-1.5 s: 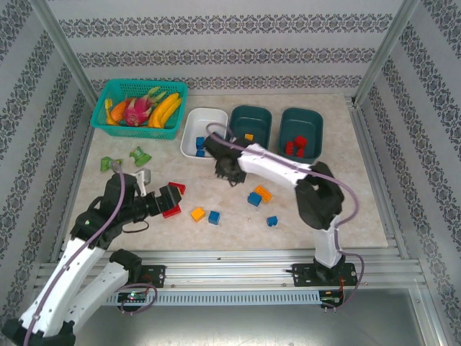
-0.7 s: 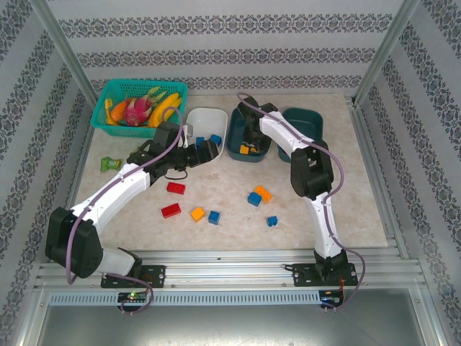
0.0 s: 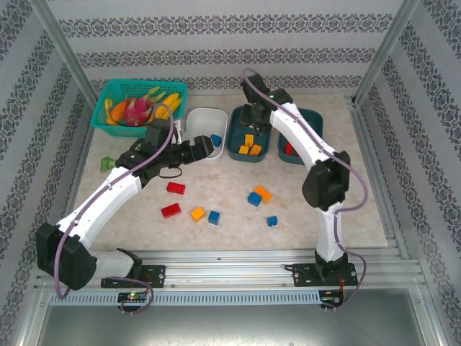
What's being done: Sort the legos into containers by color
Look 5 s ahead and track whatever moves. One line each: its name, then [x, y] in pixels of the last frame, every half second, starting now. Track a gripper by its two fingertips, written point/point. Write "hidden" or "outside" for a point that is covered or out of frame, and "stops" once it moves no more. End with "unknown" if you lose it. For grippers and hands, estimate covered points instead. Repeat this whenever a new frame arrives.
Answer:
blue square lego brick: [214, 217] [214, 217] [214, 217] [214, 217] [215, 217] [214, 187] [208, 149] [209, 151] stops
robot's left gripper: [191, 154]/[212, 147] [194, 176]/[214, 176] [207, 214]/[223, 218] [209, 215]/[223, 218] [212, 216]/[220, 218] [218, 184]/[226, 185] [199, 143]/[206, 142] [205, 149]/[212, 149] [199, 144]/[216, 143] [148, 196]/[169, 184] [129, 224]/[147, 207]
robot's right gripper: [246, 124]/[258, 128] [249, 161]/[263, 163] [257, 217]/[268, 216] [257, 217]/[268, 217] [256, 218]/[267, 218] [254, 201]/[265, 201] [237, 160]/[250, 162] [231, 156]/[244, 159] [232, 160]/[246, 162] [187, 188]/[199, 180] [172, 192]/[184, 180]

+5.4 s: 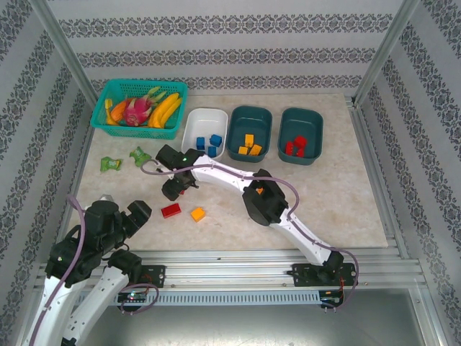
red rectangular lego brick: [176, 188] hidden [246, 117] [292, 135] [293, 130] [288, 134] [288, 134] [288, 134] [288, 134] [288, 134] hidden
blue square lego brick: hidden hidden [254, 199] [254, 199] [254, 199] [254, 199] hidden hidden hidden hidden [204, 149]
robot's left gripper: [128, 226]/[147, 209] [131, 226]/[150, 209] [164, 185]/[184, 174] [228, 152]/[249, 147] [250, 135]/[271, 131] [245, 145]/[265, 143] [239, 187]/[259, 195] [241, 198]/[260, 208] [247, 199]/[259, 205] [242, 190]/[251, 195] [198, 151]/[208, 152]
robot's right gripper: [172, 194]/[185, 182] [178, 188]/[183, 184] [214, 139]/[221, 137] [285, 130]/[292, 133] [288, 126]/[295, 130] [288, 121]/[299, 128] [278, 175]/[297, 184] [283, 212]/[304, 227] [284, 212]/[304, 226] [280, 205]/[299, 218] [243, 162]/[259, 170]

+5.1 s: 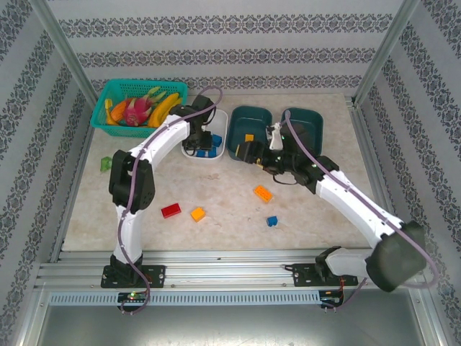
red rectangular lego brick: [171, 210] [171, 210] [171, 210] [171, 210] [171, 210] [171, 210] [169, 207] [168, 201] [197, 167] [264, 126] [299, 131]
robot's left gripper: [195, 149]/[205, 149] [194, 147]/[204, 148] [191, 148]/[206, 149] [182, 134]/[201, 133] [142, 196]/[163, 186] [126, 227]/[144, 213] [124, 227]/[141, 214] [124, 227]/[141, 214] [143, 211]/[161, 201] [206, 158]/[224, 154] [246, 141]/[263, 139]
robot's right gripper: [238, 153]/[254, 161] [234, 147]/[250, 156] [234, 149]/[251, 158] [234, 158]/[252, 165] [189, 208]/[202, 190] [174, 217]/[178, 193] [170, 214]/[174, 197] [171, 210]/[173, 203] [178, 179]/[183, 173] [277, 128]/[284, 128] [298, 127]/[304, 129]

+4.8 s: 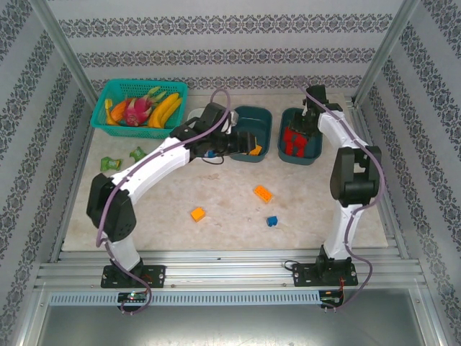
small blue lego brick: [272, 221] [272, 221] [272, 221] [272, 221] hidden hidden hidden hidden hidden hidden [214, 131]
robot's left gripper: [235, 149]/[253, 146] [248, 141]/[266, 138] [245, 144]/[263, 143] [251, 185]/[267, 192] [260, 215]/[277, 225] [267, 213]/[277, 227] [271, 221]/[274, 226] [264, 190]/[268, 193] [214, 132]/[219, 132] [210, 127]/[215, 126] [205, 128]/[218, 127]
robot's right gripper: [294, 128]/[301, 131] [301, 126]/[308, 128] [298, 121]/[311, 127] [291, 145]/[305, 154] [305, 198]/[318, 211] [318, 216]/[329, 234] [316, 217]/[327, 236] [309, 199]/[322, 216] [254, 157]/[268, 168] [242, 142]/[256, 153] [247, 152]/[263, 160]

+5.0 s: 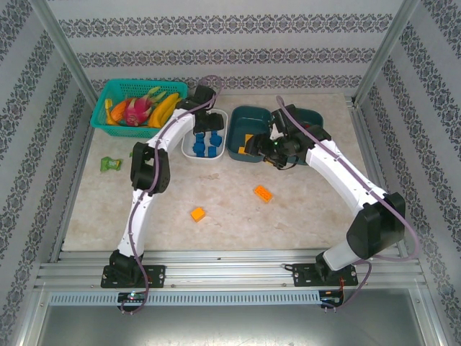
orange square lego brick: [197, 214] [197, 214] [197, 214] [197, 214] [203, 203] [245, 138] [243, 125] [241, 132] stops
robot's left gripper: [205, 128]/[218, 126] [181, 139]/[200, 133] [145, 212]/[165, 201] [135, 232]/[154, 220] [141, 228]/[159, 218] [178, 178]/[196, 168] [197, 152]/[215, 142] [200, 149]/[218, 140] [193, 155]/[212, 149] [190, 198]/[208, 196] [189, 203]/[207, 201]
robot's right gripper: [248, 152]/[264, 160] [236, 182]/[254, 177] [197, 219]/[215, 207] [193, 217]/[208, 208] [198, 212]/[207, 208] [239, 140]/[249, 140] [241, 123]/[249, 125] [238, 130]/[250, 132] [245, 121]/[261, 122] [252, 193]/[272, 187] [259, 196]/[273, 191]

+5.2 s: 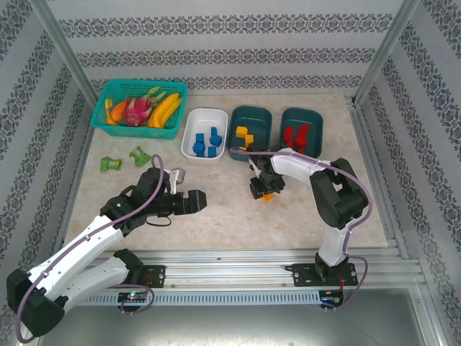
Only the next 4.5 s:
long orange lego brick: [264, 193] [263, 180] [255, 149] [255, 128] stops
robot's left gripper: [188, 203]/[207, 201] [188, 203]/[207, 201] [199, 174]/[217, 168] [208, 139]/[224, 131] [214, 126]/[230, 118] [208, 125]/[225, 117] [170, 160]/[192, 152] [134, 170]/[162, 165] [131, 175]/[156, 174] [136, 164]/[161, 163]
robot's right gripper: [259, 196]/[272, 192] [262, 195]/[269, 192] [252, 144]/[259, 144] [251, 125]/[258, 126] [253, 130]/[262, 133] [249, 115]/[261, 118] [270, 149]/[295, 155] [305, 166]/[333, 172] [305, 173]/[331, 175] [303, 159]/[327, 162]

